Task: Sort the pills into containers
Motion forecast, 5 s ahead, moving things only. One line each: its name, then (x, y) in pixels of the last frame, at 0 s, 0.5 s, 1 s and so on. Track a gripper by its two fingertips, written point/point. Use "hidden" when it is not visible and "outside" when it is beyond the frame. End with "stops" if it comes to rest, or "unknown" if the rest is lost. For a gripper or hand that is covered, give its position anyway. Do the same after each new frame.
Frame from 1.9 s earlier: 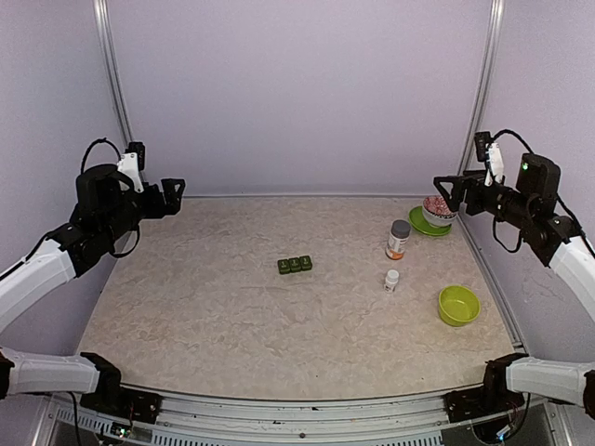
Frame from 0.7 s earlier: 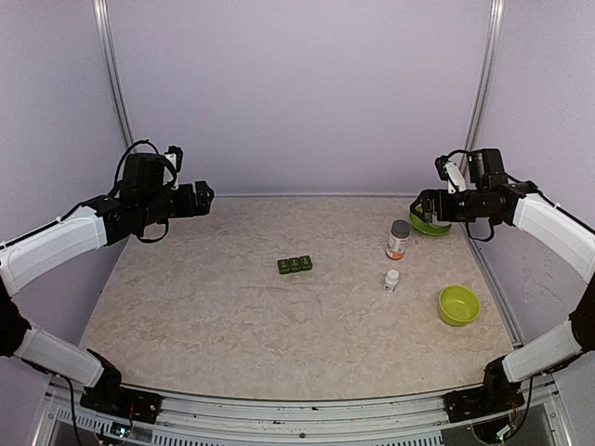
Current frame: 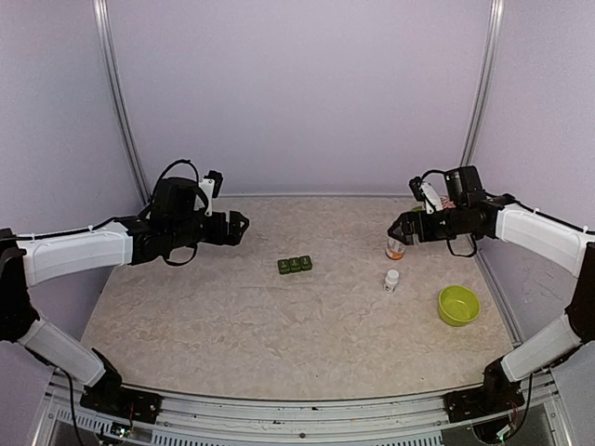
green pill organizer: (295, 265) (295, 265) (295, 265) (295, 265) (295, 265) (295, 265) (295, 265) (295, 267) (301, 262) (299, 260) (306, 261)
robot's left gripper: (214, 218)/(247, 222) (229, 231)/(260, 240) (234, 238)/(264, 245) (227, 238)/(258, 243) (218, 240)/(249, 242) (219, 241)/(249, 243) (219, 241)/(249, 243) (219, 247)/(249, 249) (224, 252)/(252, 252) (252, 251)/(274, 250) (253, 260)/(267, 283)
robot's right gripper: (388, 233)/(415, 230) (351, 246)/(372, 238) (310, 250)/(325, 235) (306, 268)/(311, 242) (299, 275)/(299, 247) (298, 278)/(297, 251) (296, 279)/(294, 258) (295, 277)/(294, 266) (302, 272)/(302, 260) (299, 271)/(301, 256) (306, 273)/(309, 259)

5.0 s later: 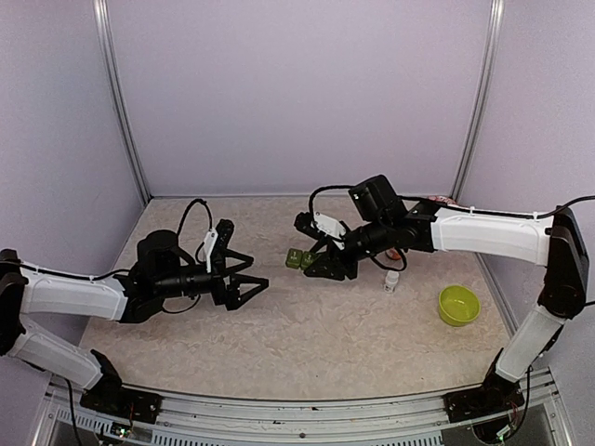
green pill organizer: (307, 261) (309, 278) (309, 289) (309, 293) stops
robot's left gripper: (253, 260)/(267, 283) (263, 253)/(271, 293) (285, 266)/(286, 310) (293, 273)/(292, 310) (294, 282)/(293, 309) (295, 280)/(294, 308) (296, 282)/(294, 309) (296, 281)/(294, 311) (296, 286)/(294, 309) (296, 289)/(295, 307) (297, 277)/(297, 312)
robot's right gripper: (306, 273)/(309, 259) (313, 290)/(314, 276) (309, 304)/(308, 289) (309, 307)/(308, 292) stops

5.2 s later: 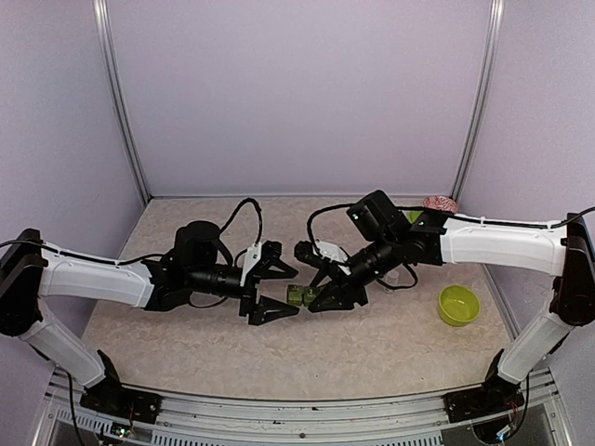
green pill organizer: (310, 296) (308, 299) (307, 302) (305, 307) (307, 303) (308, 301) (305, 298) (297, 289) (291, 283) (286, 277) (286, 277)
robot's left gripper: (297, 274)/(297, 311) (293, 265)/(298, 302) (286, 253)/(297, 286) (283, 248)/(298, 277) (283, 257)/(297, 284) (276, 251)/(293, 276) (233, 226)/(262, 244) (219, 233)/(250, 247) (217, 233)/(248, 246) (216, 238)/(247, 251) (216, 240)/(247, 253)
robot's right gripper: (310, 309)/(309, 294) (309, 314)/(308, 298) (308, 317)/(307, 301) (307, 322)/(305, 305) (310, 320)/(308, 303) (310, 317)/(309, 299) (307, 315)/(307, 298) (298, 295)/(300, 281) (286, 281)/(289, 268) (286, 288)/(290, 273) (289, 290)/(296, 266)

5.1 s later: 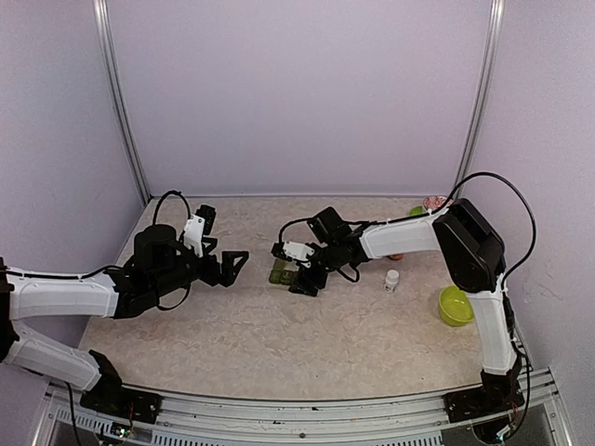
small white pill bottle: (391, 281) (391, 281) (391, 281) (391, 281) (391, 281) (391, 281) hidden hidden hidden (363, 274) (347, 281)
robot's left gripper: (216, 241)/(247, 254) (219, 241)/(249, 254) (219, 243)/(249, 255) (225, 244)/(256, 258) (244, 238)/(275, 255) (248, 242)/(280, 259) (248, 246)/(280, 264) (252, 248)/(284, 265) (253, 249)/(284, 266) (252, 245)/(284, 260) (235, 232)/(270, 243)
robot's right gripper: (293, 290)/(300, 265) (300, 277)/(315, 250) (297, 264)/(314, 239) (311, 261)/(331, 236) (328, 245)/(356, 225) (377, 245)/(408, 237) (380, 266)/(408, 260) (382, 277)/(406, 272) (386, 281)/(397, 279) (370, 278)/(380, 274) (328, 290)/(336, 283)

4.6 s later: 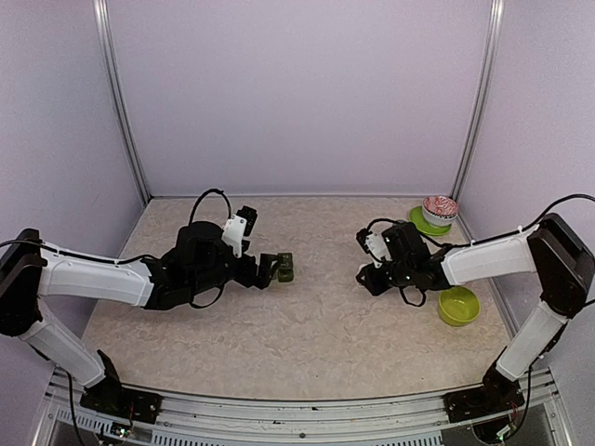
small white pill bottle: (363, 274) (343, 283) (330, 289) (330, 289) (330, 289) (330, 289) (330, 289) (330, 289) (332, 283) (335, 273) (338, 263)
robot's left gripper: (249, 244)/(281, 258) (234, 232)/(269, 243) (242, 237)/(277, 250) (282, 237)/(310, 262) (317, 254)/(336, 284) (327, 266)/(339, 288) (328, 275)/(337, 292) (330, 278)/(336, 289) (331, 281)/(335, 288) (330, 281)/(334, 289) (331, 254)/(334, 264)
robot's right gripper: (358, 279)/(367, 274) (326, 292)/(334, 285) (321, 300)/(338, 283) (346, 281)/(374, 258) (370, 269)/(400, 256) (371, 270)/(401, 257) (370, 271)/(400, 258) (370, 271)/(399, 258) (370, 272)/(399, 258) (364, 279)/(391, 262) (362, 282)/(373, 255)

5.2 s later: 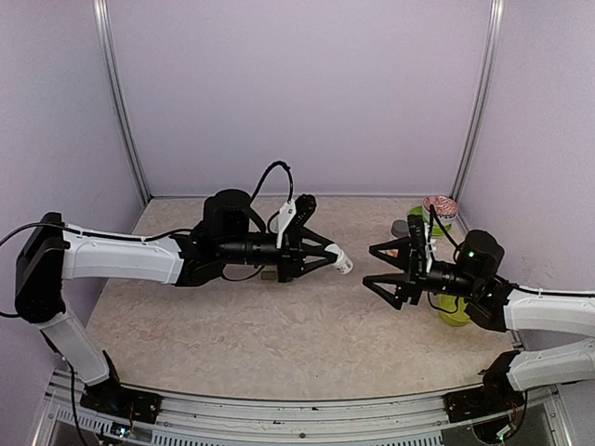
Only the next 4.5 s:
small white pill bottle: (339, 258) (351, 249) (358, 251) (357, 249) (357, 248) (358, 245) (354, 247) (346, 252) (352, 241) (356, 236)
robot's left gripper: (333, 247)/(335, 257) (341, 237)/(342, 247) (347, 240)/(348, 250) (346, 238)/(347, 248) (346, 239)/(347, 249) (346, 237)/(348, 243) (345, 234)/(354, 243) (348, 234)/(354, 250) stops
robot's right gripper: (365, 280)/(371, 250) (359, 280)/(361, 248) (357, 272)/(357, 243) (355, 267)/(354, 244) (354, 260)/(353, 248) (352, 257)/(354, 244) (348, 257)/(352, 244) (340, 264)/(343, 252) (346, 250)/(351, 239) (352, 246)/(358, 234)

